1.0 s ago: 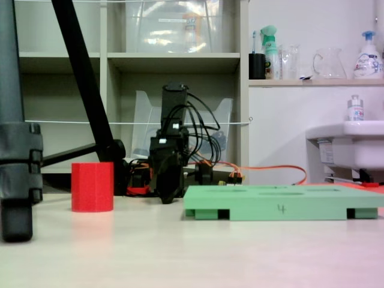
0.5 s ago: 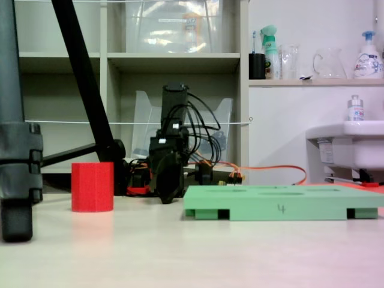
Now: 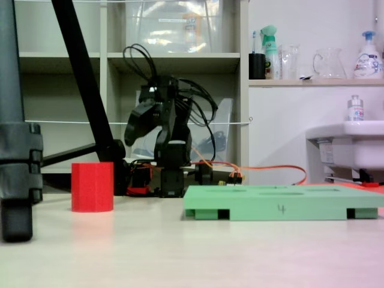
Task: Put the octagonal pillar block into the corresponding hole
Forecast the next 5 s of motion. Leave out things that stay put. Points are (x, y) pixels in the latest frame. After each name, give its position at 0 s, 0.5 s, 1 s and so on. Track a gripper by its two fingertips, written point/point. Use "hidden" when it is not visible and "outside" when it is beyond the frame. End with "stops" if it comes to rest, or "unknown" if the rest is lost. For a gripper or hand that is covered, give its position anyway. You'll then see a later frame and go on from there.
red octagonal pillar block: (92, 187) (92, 187) (92, 187) (92, 186) (91, 186) (92, 186) (128, 159) (162, 157) (193, 161) (224, 166) (226, 167)
black robot gripper: (128, 144)/(131, 145) (97, 133)/(132, 142) (75, 144)/(121, 157) (68, 160)/(116, 173) (68, 167)/(115, 179) (69, 169)/(116, 180) (104, 148)/(151, 153) (137, 145)/(185, 149) (167, 149)/(216, 153) (198, 152)/(247, 157) (200, 152)/(249, 158)

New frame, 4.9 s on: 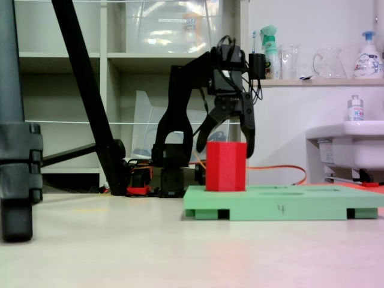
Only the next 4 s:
red octagonal pillar block: (226, 167) (227, 167) (226, 162) (227, 168) (228, 175) (227, 185) stops
black robot gripper: (200, 152)/(248, 158) (200, 152)/(249, 158) (199, 148)/(248, 153) (200, 154)/(249, 159) (201, 160)/(251, 166) (199, 175)/(251, 179) (188, 88)/(233, 103) (164, 188)/(168, 188) (166, 202)/(170, 202)

